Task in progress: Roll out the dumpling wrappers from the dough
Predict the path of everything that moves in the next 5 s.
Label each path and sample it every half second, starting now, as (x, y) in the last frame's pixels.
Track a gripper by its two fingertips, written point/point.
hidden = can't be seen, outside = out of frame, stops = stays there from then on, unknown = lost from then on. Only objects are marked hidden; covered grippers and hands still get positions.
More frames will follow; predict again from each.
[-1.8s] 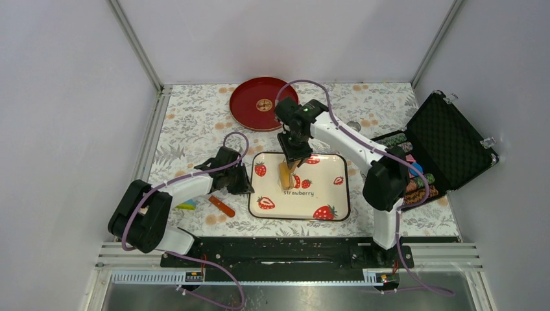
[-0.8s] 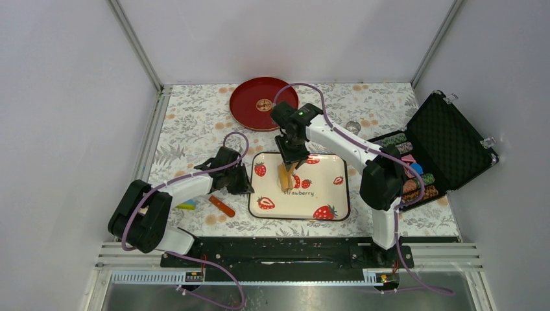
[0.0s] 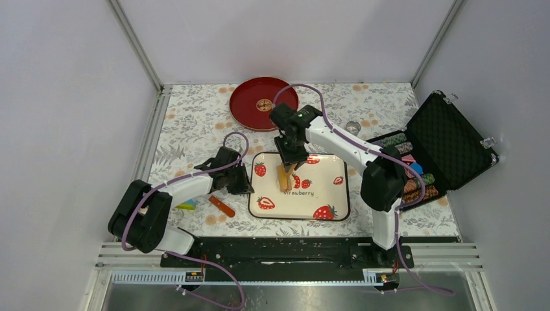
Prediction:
wooden dough roller: (285, 176) (285, 176) (285, 176) (283, 177) (279, 178) (272, 179) (258, 182) (268, 175) (276, 177) (282, 178) (284, 178)
robot's right gripper: (286, 171)/(293, 169) (286, 173)/(293, 171) (285, 174)/(292, 172) (284, 174)/(291, 172) (280, 175)/(288, 173) (274, 176)/(281, 175) (262, 180)/(269, 179) (278, 164)/(285, 163) (284, 167)/(291, 165) (286, 170)/(293, 168) (287, 172)/(294, 169)

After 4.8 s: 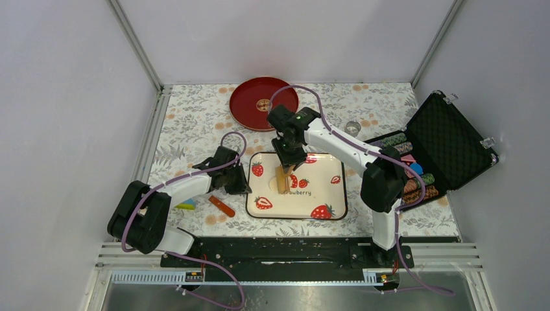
wooden dough roller: (284, 178) (284, 178) (285, 178) (286, 178) (286, 178) (286, 178) (287, 178) (288, 177) (288, 177) (291, 176) (297, 176)
robot's right gripper: (287, 171)/(293, 169) (288, 173)/(295, 170) (292, 173)/(299, 171) (294, 173)/(301, 171) (296, 174)/(303, 172) (297, 174)/(304, 173) (298, 174)/(305, 173) (299, 174)/(306, 173) (300, 174)/(307, 172) (304, 173)/(311, 172) (305, 173)/(313, 172)

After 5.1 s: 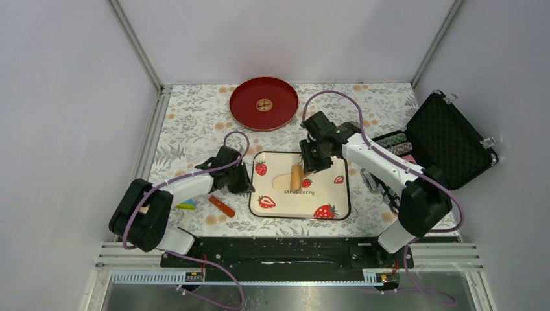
wooden dough roller: (298, 176) (333, 185) (313, 174) (298, 173) (294, 174) (293, 174) (295, 174) (296, 174) (296, 174) (301, 175) (313, 181)
robot's right gripper: (308, 173)/(316, 172) (332, 175)/(339, 173) (318, 165)/(325, 163) (293, 165)/(299, 161) (295, 166)/(301, 162) (295, 167)/(301, 163) (300, 168)/(306, 164) (303, 169)/(310, 166) (304, 169)/(310, 166) (305, 169)/(312, 166) (320, 173)/(327, 171)

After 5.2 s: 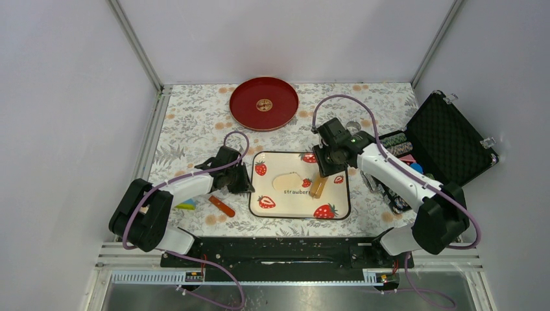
wooden dough roller: (319, 184) (312, 173) (298, 172) (290, 175) (290, 176) (288, 180) stops
robot's right gripper: (321, 175)/(328, 173) (315, 164)/(323, 162) (289, 162)/(297, 160) (287, 163)/(295, 163) (292, 166)/(300, 168) (287, 173)/(294, 175) (288, 173)/(296, 175) (289, 172)/(297, 174) (287, 173)/(295, 175) stops

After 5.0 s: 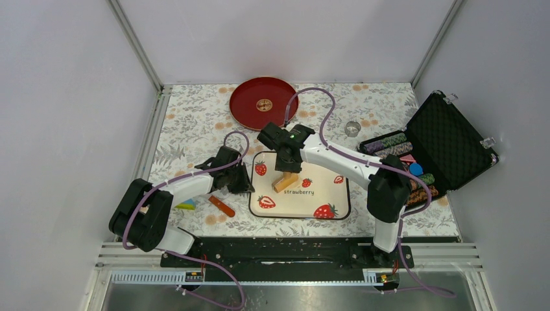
wooden dough roller: (286, 180) (286, 180) (285, 180) (280, 173) (275, 167) (274, 166) (265, 164) (252, 162) (256, 171) (269, 173) (278, 167)
strawberry tray: (300, 185) (300, 185) (300, 185) (295, 176) (290, 169) (290, 168) (290, 168) (290, 168) (291, 170) (294, 174) (294, 174)
pale dough piece: (287, 181) (287, 181) (287, 181) (282, 174) stops
robot's right gripper: (285, 172)/(292, 172) (286, 171)/(293, 172) (286, 170)/(293, 171) (281, 162)/(288, 163) (277, 157)/(284, 158) (275, 156)/(282, 156) (273, 155)/(280, 155) (256, 153)/(263, 154) (259, 161)/(266, 161) (274, 161)/(281, 161) (283, 154)/(290, 155)

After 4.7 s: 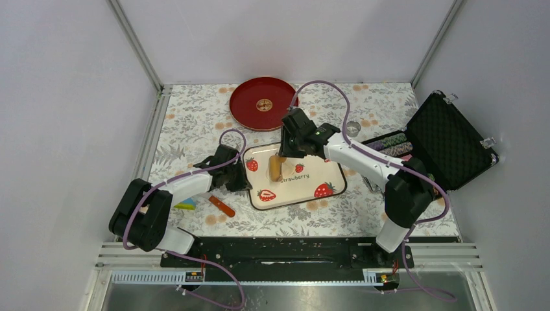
robot's right gripper: (280, 154)/(287, 154) (282, 154)/(289, 154) (276, 157)/(283, 157) (273, 158)/(280, 157) (270, 158)/(277, 157) (267, 158)/(274, 157) (267, 159)/(274, 158) (266, 158)/(273, 158) (267, 159)/(274, 159) (267, 158)/(274, 159) (273, 161)/(280, 162)

